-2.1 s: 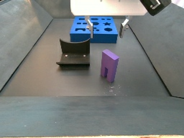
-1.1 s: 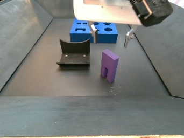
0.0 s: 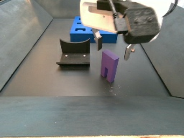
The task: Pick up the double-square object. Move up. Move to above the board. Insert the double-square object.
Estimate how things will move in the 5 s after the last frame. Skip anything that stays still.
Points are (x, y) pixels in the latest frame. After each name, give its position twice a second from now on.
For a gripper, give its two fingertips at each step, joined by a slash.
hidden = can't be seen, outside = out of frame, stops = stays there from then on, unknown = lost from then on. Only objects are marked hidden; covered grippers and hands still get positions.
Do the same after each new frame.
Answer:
purple double-square object: (110, 65) (110, 65) (110, 66) (111, 66) (111, 65) (111, 64) (111, 60) (112, 56) (113, 48) (115, 25) (109, 9)
gripper: (101, 51)/(124, 60) (102, 55)/(122, 66) (102, 62)/(119, 73) (106, 65)/(114, 71) (106, 65)/(114, 70) (106, 64)/(114, 69) (106, 59)/(114, 64) (105, 59)/(116, 65) (105, 52)/(121, 59) (106, 29)/(128, 36) (100, 2)/(118, 4)

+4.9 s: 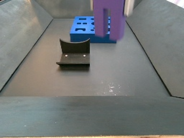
purple double-square object: (110, 10) (106, 3) hidden hidden hidden hidden hidden hidden (85, 1) (84, 4) (84, 10)
gripper: (100, 6)/(119, 8) outside outside outside outside outside outside outside outside (80, 5)/(87, 6) (81, 14)/(88, 14)

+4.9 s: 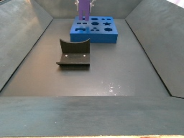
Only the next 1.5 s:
purple double-square object: (84, 9) (83, 13) (80, 13) (87, 19)
blue board with shaped holes: (94, 30) (94, 30) (94, 30) (99, 30)
gripper: (81, 12)/(88, 13) (79, 14)/(86, 15) (78, 15)/(85, 15) (83, 21)/(90, 21)

